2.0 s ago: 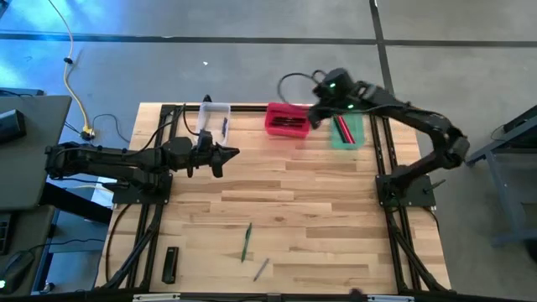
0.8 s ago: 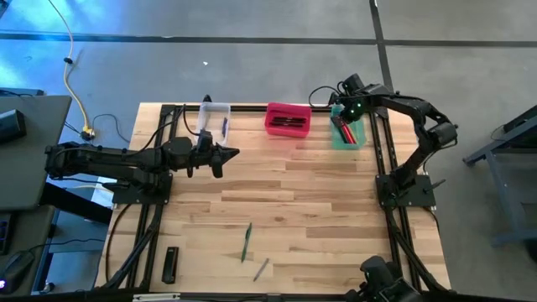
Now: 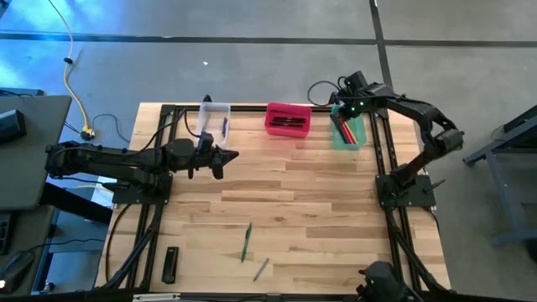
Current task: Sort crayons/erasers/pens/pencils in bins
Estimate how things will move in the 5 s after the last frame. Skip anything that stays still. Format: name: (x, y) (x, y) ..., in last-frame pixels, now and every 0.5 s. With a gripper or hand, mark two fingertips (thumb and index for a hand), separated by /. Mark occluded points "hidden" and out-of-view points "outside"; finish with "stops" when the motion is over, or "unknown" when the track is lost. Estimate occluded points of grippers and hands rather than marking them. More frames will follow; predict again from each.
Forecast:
green pen: (247, 242) (247, 242) (247, 242) (247, 242) (247, 242) (247, 242) (246, 242) (266, 221) (284, 216) stops
robot's left gripper: (239, 153)/(239, 153) (241, 175)/(241, 175) (247, 193)/(247, 193) (239, 220)/(239, 220) (242, 248)/(245, 250) (239, 249)/(246, 252) (242, 252)/(242, 252) (262, 225)/(262, 225) (284, 207)/(284, 207) (270, 217)/(270, 217) (244, 208)/(244, 208)
robot's right gripper: (340, 118)/(341, 117) (319, 108)/(319, 108) (297, 131)/(297, 131) (309, 145)/(309, 145) (323, 153)/(323, 153) (323, 153)/(323, 153) (323, 153)/(323, 153) (321, 160)/(321, 160) (319, 178)/(318, 176) (311, 200)/(310, 194) (293, 217)/(291, 207)

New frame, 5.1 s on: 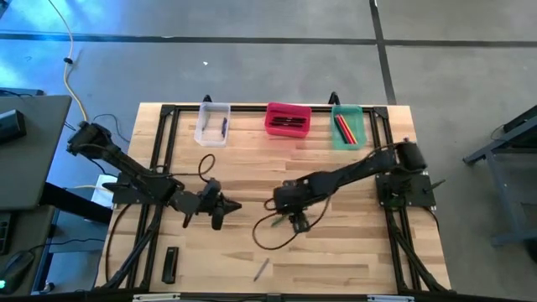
green pen: (286, 216) hidden hidden hidden hidden hidden hidden hidden (289, 116) stops
hand on the right: outside outside outside outside outside outside (304, 287)/(317, 272) (301, 286)/(317, 272) (295, 290)/(320, 289) outside outside
robot's left gripper: (243, 207)/(243, 207) (241, 204)/(241, 204) (241, 204)/(241, 204) (241, 193)/(241, 193) (236, 182)/(236, 182) (235, 177)/(235, 177) (232, 168)/(232, 168) (233, 166)/(233, 166) (235, 182)/(235, 182) (242, 210)/(242, 210) (253, 254)/(253, 254)
robot's right gripper: (291, 219)/(288, 208) (286, 221)/(284, 215) (284, 217)/(284, 217) (283, 211)/(282, 210) (281, 173)/(281, 172) (286, 116)/(286, 115) (288, 116)/(288, 116) (286, 117)/(287, 114) (284, 112)/(284, 111) (296, 144)/(296, 144) (310, 156)/(310, 156)

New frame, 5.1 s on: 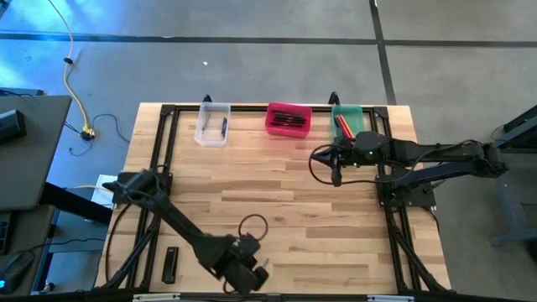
gray crayon: (261, 269) hidden hidden hidden hidden hidden hidden hidden (218, 110) (213, 113) (213, 117)
robot's left gripper: (255, 260)/(255, 260) (261, 266)/(264, 269) (262, 263)/(267, 267) (259, 263)/(264, 267) (259, 265)/(259, 265) (260, 265)/(260, 265) (262, 247)/(262, 247) (250, 180)/(250, 180) (228, 110)/(228, 110) (218, 104)/(218, 104) (214, 115)/(214, 115)
robot's right gripper: (311, 157)/(311, 157) (313, 162)/(313, 162) (313, 163)/(313, 163) (313, 163)/(313, 163) (313, 163)/(313, 163) (313, 163)/(313, 163) (313, 163)/(313, 163) (313, 162)/(313, 162) (313, 144)/(313, 144) (319, 126)/(319, 126) (323, 117)/(323, 117)

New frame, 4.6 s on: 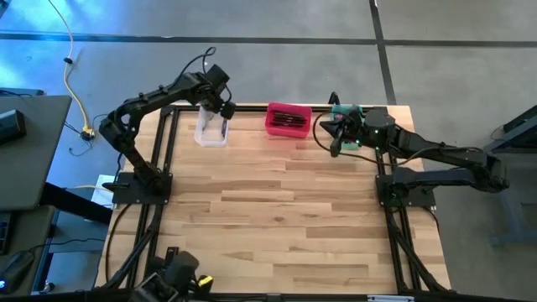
robot's left gripper: (218, 107)/(218, 107) (214, 116)/(214, 116) (215, 118)/(215, 118) (214, 118)/(217, 119) (228, 110)/(228, 110) (249, 116)/(249, 116) (243, 146)/(243, 146) (227, 157)/(227, 157) (227, 168)/(227, 168) (220, 166)/(220, 166) (208, 161)/(208, 161)
robot's right gripper: (320, 124)/(320, 124) (323, 116)/(323, 116) (325, 110)/(325, 110) (326, 110)/(326, 110) (325, 110)/(325, 110) (310, 124)/(310, 124) (318, 140)/(318, 140) (334, 146)/(334, 146) (347, 149)/(347, 149) stops

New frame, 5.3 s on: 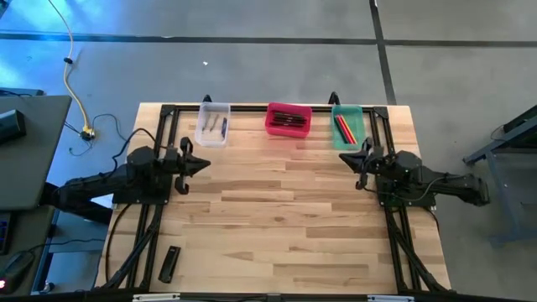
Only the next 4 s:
hand on the left: outside outside outside outside outside (1, 284)/(23, 256) (0, 280)/(18, 257) (0, 277)/(12, 258) (0, 277)/(12, 258)

